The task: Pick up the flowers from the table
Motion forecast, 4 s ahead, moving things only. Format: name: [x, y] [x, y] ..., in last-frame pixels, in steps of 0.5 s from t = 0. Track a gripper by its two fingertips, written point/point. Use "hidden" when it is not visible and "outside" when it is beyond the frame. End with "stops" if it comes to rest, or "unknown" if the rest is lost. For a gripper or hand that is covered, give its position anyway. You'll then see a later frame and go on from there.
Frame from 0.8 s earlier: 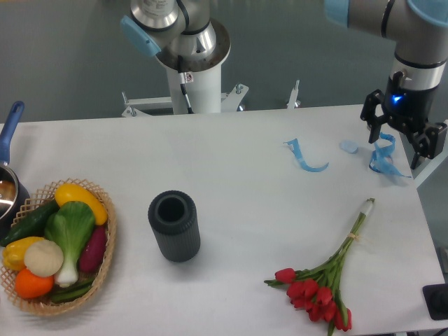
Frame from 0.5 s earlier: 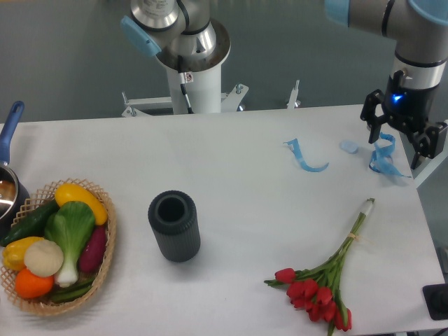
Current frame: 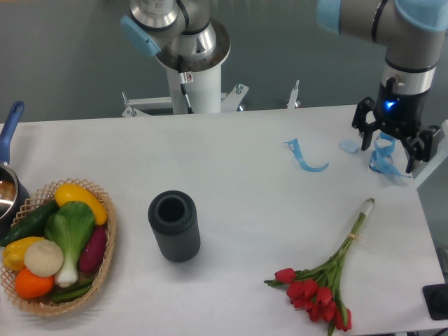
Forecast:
red tulip bouquet: [323, 279] [323, 279] [323, 279] [323, 279] [323, 280] [323, 282] [322, 284] [301, 277] [277, 270]
gripper: [410, 167]/[368, 147] [374, 209]/[334, 190] [373, 254]/[333, 235] [362, 264]/[325, 244] [346, 270]/[313, 249] [336, 266]/[325, 259] [341, 264]/[339, 263] [315, 257]/[311, 255] [284, 240]/[281, 238]

